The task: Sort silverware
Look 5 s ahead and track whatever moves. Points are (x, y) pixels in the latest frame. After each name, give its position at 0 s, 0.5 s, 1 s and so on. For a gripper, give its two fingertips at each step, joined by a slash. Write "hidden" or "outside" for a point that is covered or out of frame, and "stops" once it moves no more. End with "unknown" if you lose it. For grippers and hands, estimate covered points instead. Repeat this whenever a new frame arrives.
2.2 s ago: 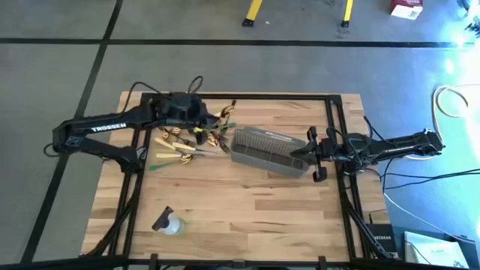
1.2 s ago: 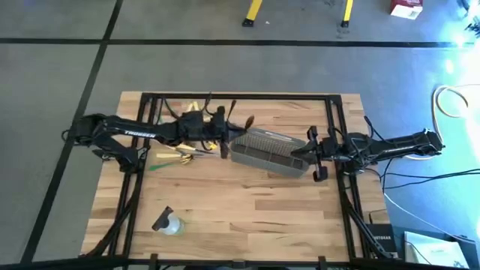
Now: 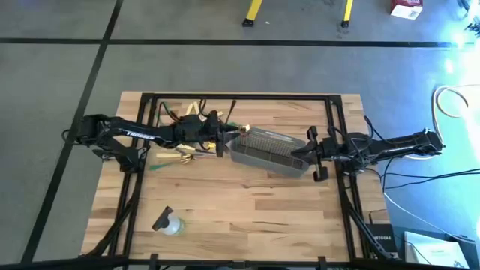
green-handled gold spoon: (241, 135) (239, 152) stops
left gripper: (241, 128)/(241, 132) (239, 126)/(240, 135) (220, 127)/(218, 135) (202, 135)/(195, 140) (197, 138)/(186, 142) (194, 139)/(184, 143) (193, 139)/(184, 143) (192, 140)/(184, 144) (194, 141)/(187, 144) (203, 140)/(193, 143) (203, 140)/(193, 144)

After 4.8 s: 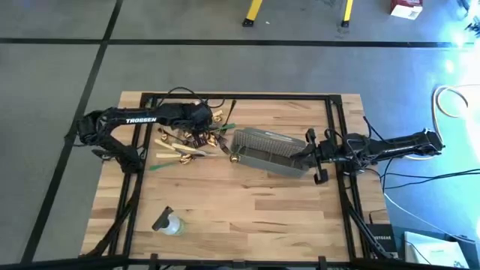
green-handled gold spoon: hidden (195, 126) (196, 125) (197, 124) (199, 124) (206, 119) (224, 121) (238, 127) (247, 132) (250, 134) (251, 136)
left gripper: (204, 140)/(194, 143) (200, 140)/(191, 144) (198, 140)/(191, 143) (195, 140)/(191, 142) (194, 139)/(191, 140) (202, 135)/(199, 137) (214, 133)/(211, 135) (232, 136)/(230, 138) (249, 137)/(247, 139) (254, 137)/(251, 139) (255, 137)/(250, 141)

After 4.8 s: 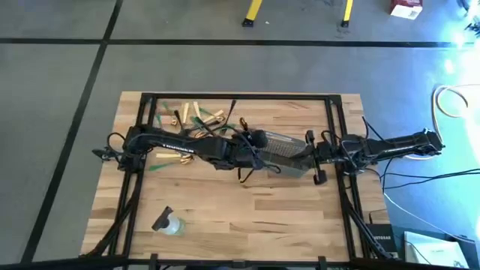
green-handled gold spoon: (251, 136) (252, 137) (259, 145) stops
left gripper: (253, 138)/(251, 140) (257, 136)/(250, 142) (259, 133)/(250, 140) (231, 132)/(222, 136) (222, 134)/(212, 138) (222, 139)/(212, 142) (223, 141)/(213, 144) (222, 141)/(214, 144) (220, 141)/(216, 143) stops

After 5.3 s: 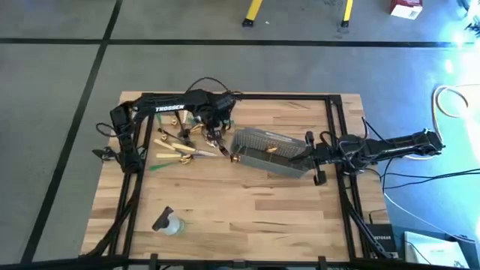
green-handled gold spoon: (212, 125) (209, 119) (214, 137) (220, 141) (226, 143) (231, 142) (233, 141) (233, 140) (233, 139) stops
left gripper: (217, 137)/(214, 138) (215, 131)/(211, 133) (221, 146)/(217, 148) (227, 144)/(224, 145) (233, 142)/(230, 144) (236, 140)/(233, 142) (239, 140)/(235, 142) stops
right gripper: (289, 158)/(289, 160) (289, 158)/(289, 160) (289, 158)/(289, 160) (280, 152)/(280, 155) (268, 145)/(266, 151) (248, 139)/(245, 147) (237, 135)/(233, 146) stops

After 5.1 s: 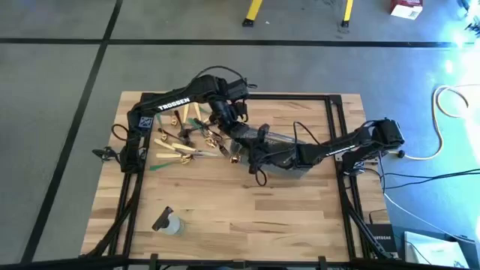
green-handled gold spoon: (233, 136) (235, 127) (222, 99) (219, 89) (242, 109) (246, 119) (242, 120) (241, 122) (241, 126) (240, 130) (243, 137)
left gripper: (239, 137)/(236, 139) (240, 127)/(237, 130) (228, 107)/(225, 109) (218, 105)/(215, 107) (223, 116)/(221, 119) (230, 126)/(227, 128) (231, 128)/(228, 130) (232, 127)/(229, 130) (234, 125)/(231, 128) (236, 123)/(233, 127) (239, 120)/(230, 137)
right gripper: (237, 137)/(235, 144) (240, 140)/(238, 147) (247, 140)/(245, 149) (253, 134)/(250, 144) (256, 126)/(255, 131) (251, 123)/(250, 126) (243, 123)/(242, 126) (240, 125)/(240, 128) (240, 129)/(240, 132) stops

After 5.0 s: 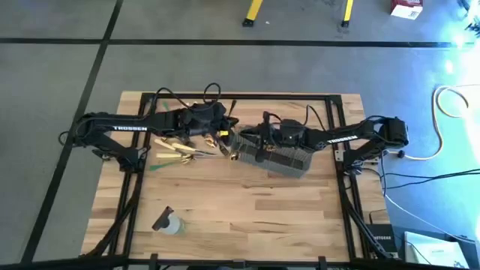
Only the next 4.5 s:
left gripper: (239, 120)/(230, 137) (239, 121)/(231, 138) (239, 121)/(231, 138) (235, 121)/(228, 140) (227, 127)/(223, 146) (227, 133)/(224, 151) (227, 133)/(224, 151) (226, 130)/(222, 148) stops
right gripper: (239, 132)/(239, 135) (240, 133)/(240, 136) (251, 136)/(251, 139) (253, 140)/(253, 143) (248, 143)/(249, 146) (246, 141)/(247, 144) (246, 138)/(250, 143) (249, 129)/(256, 137) (250, 121)/(257, 131) (243, 125)/(249, 134)

